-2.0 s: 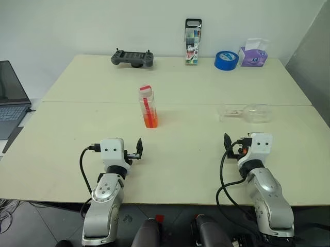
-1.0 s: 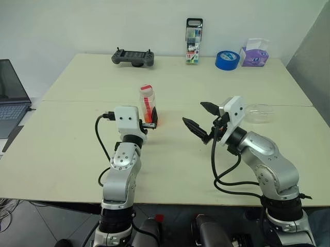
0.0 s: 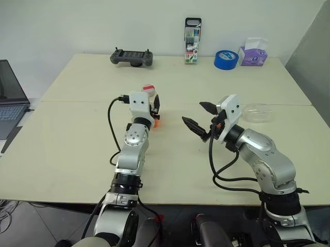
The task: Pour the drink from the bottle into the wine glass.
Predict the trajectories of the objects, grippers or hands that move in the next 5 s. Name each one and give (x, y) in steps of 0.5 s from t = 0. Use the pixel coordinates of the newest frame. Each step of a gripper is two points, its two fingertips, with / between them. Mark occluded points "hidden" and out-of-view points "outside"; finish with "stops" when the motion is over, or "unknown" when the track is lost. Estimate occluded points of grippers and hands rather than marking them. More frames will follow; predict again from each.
clear plastic bottle with red stripe: (151, 107) (172, 108) (190, 117) (196, 125) (199, 127) (205, 129) (200, 126) (198, 126) (197, 126) (205, 127) (201, 126)
bottle cap with red stripe: (148, 90) (172, 91) (192, 100) (199, 108) (202, 110) (207, 111) (201, 108) (200, 108) (198, 109) (210, 110) (206, 108)
left gripper: (141, 95)/(157, 94) (164, 95)/(183, 98) (184, 102)/(199, 115) (189, 110)/(206, 122) (192, 111)/(209, 125) (198, 113)/(218, 128) (193, 111)/(209, 125) (191, 111)/(208, 124) (190, 111)/(206, 124) (200, 113)/(217, 126) (196, 111)/(212, 125)
right gripper: (181, 116)/(199, 102) (174, 79)/(196, 62) (186, 103)/(207, 90) (184, 101)/(200, 93) (186, 107)/(197, 98) (193, 116)/(199, 100) (190, 116)/(198, 99) (189, 112)/(200, 100) (188, 107)/(201, 101) (198, 113)/(207, 103) (199, 120)/(204, 100)

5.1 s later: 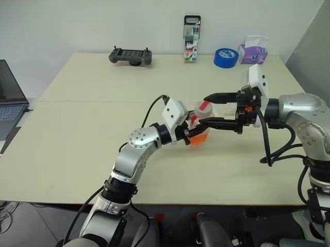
clear plastic bottle with red stripe: (200, 125) (200, 123) (203, 123) (205, 121) (204, 123) (204, 123) (207, 123) stops
bottle cap with red stripe: (204, 108) (204, 106) (205, 105) (208, 102) (207, 104) (207, 105) stops
left gripper: (195, 110)/(210, 124) (195, 108)/(211, 121) (196, 108)/(213, 120) (199, 105)/(216, 118) (199, 107)/(216, 119) (199, 107)/(216, 119) (200, 108)/(218, 121) stops
right gripper: (198, 121)/(203, 99) (195, 110)/(208, 97) (194, 103)/(212, 99) (194, 103)/(207, 95) (195, 110)/(200, 98) (190, 106)/(200, 85) (190, 102)/(209, 87) (193, 99)/(216, 90) (197, 104)/(219, 94) (195, 110)/(217, 98) (193, 104)/(211, 93)

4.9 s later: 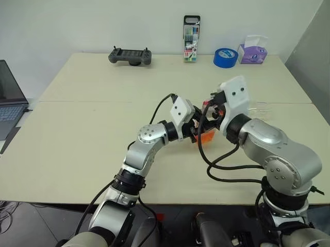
bottle cap with red stripe: (210, 105) (211, 105) (212, 105) (212, 106) (212, 107) (210, 107) (210, 107) (211, 107) (212, 105) (228, 102) (252, 125)
left gripper: (201, 108)/(219, 121) (201, 108)/(219, 121) (203, 108)/(220, 121) (203, 108)/(220, 122) (202, 109)/(220, 123) (201, 109)/(219, 121) (201, 109)/(219, 121) (201, 109)/(219, 121) (201, 109)/(219, 120) (201, 106)/(219, 117) (196, 105)/(214, 116)
right gripper: (192, 105)/(210, 94) (193, 98)/(213, 91) (197, 101)/(221, 93) (199, 104)/(223, 96) (201, 103)/(221, 95) (201, 86)/(209, 83) (198, 91)/(216, 82) (198, 105)/(219, 96) (201, 104)/(215, 98) (218, 102)/(233, 96) (240, 118)/(257, 115)

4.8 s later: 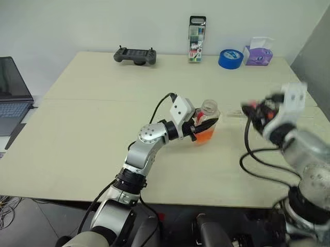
clear plastic bottle with red stripe: (206, 122) (196, 116) (148, 104) (118, 97) stops
bottle cap with red stripe: (251, 107) (254, 151) stops
clear wine glass: (246, 113) (246, 113) (246, 113) (246, 113) (246, 113) (246, 113) (246, 113) (246, 113) (246, 113) (246, 107) (192, 85)
left gripper: (201, 108)/(219, 118) (190, 102)/(208, 112) (139, 92)/(156, 96) (107, 85)/(124, 86) (103, 88)/(125, 89) (98, 101)/(125, 103) (114, 125)/(142, 129) (166, 123)/(186, 134) (178, 122)/(196, 135) (176, 120)/(194, 132) (147, 132)/(167, 141)
right gripper: (242, 106)/(256, 101) (237, 136)/(259, 137) (183, 127)/(202, 117) (152, 117)/(169, 101) (154, 112)/(171, 97) (167, 109)/(184, 95) (201, 104)/(218, 102) (229, 102)/(264, 105) (237, 100)/(272, 102) (235, 103)/(249, 102) (184, 94)/(193, 95)

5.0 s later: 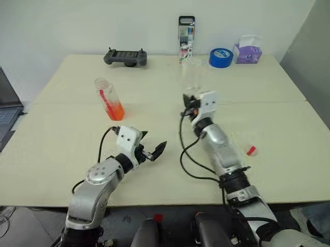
clear plastic bottle with red stripe: (115, 98) (115, 98) (115, 98) (115, 98) (115, 98) (115, 98) (115, 98) (116, 97) (129, 82) (141, 66) (146, 64)
clear wine glass: (192, 85) (170, 103) (176, 110) stops
left gripper: (147, 132)/(167, 141) (140, 132)/(161, 140) (144, 129)/(165, 137) (143, 127)/(164, 134) (133, 119)/(155, 124) (116, 109)/(140, 111) (98, 98)/(125, 98) (102, 91)/(127, 91) (119, 72)/(140, 74) (143, 53)/(150, 65) (154, 55)/(157, 65)
right gripper: (184, 94)/(193, 95) (167, 110)/(174, 109) (171, 117)/(179, 116) (168, 120)/(183, 114) (169, 121)/(184, 108) (177, 106)/(192, 88) (186, 91)/(200, 68) (187, 86)/(201, 62) (195, 103)/(209, 80) (194, 126)/(211, 106) (190, 130)/(210, 111)

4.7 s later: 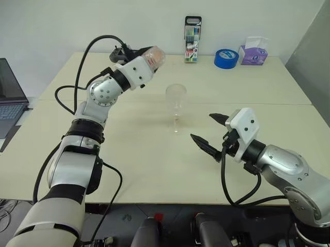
clear plastic bottle with red stripe: (143, 63) (147, 66) (152, 68) (153, 67) (153, 64) (152, 63) (151, 61) (140, 63) (124, 67) (107, 95) (106, 101)
left gripper: (153, 47)/(153, 66) (155, 60)/(159, 64) (158, 73)/(166, 63) (160, 76)/(168, 59) (160, 75)/(169, 57) (160, 74)/(169, 57) (159, 71)/(168, 54) (143, 65)/(156, 56) (115, 56)/(137, 59) (94, 84)/(115, 84) (90, 93)/(117, 94)
right gripper: (190, 134)/(209, 115) (190, 127)/(211, 109) (191, 120)/(212, 102) (192, 118)/(213, 100) (192, 119)/(213, 100) (191, 118)/(212, 100) (190, 117)/(211, 98) (182, 108)/(203, 86) (170, 95)/(191, 68) (155, 91)/(172, 69) (151, 95)/(166, 73)

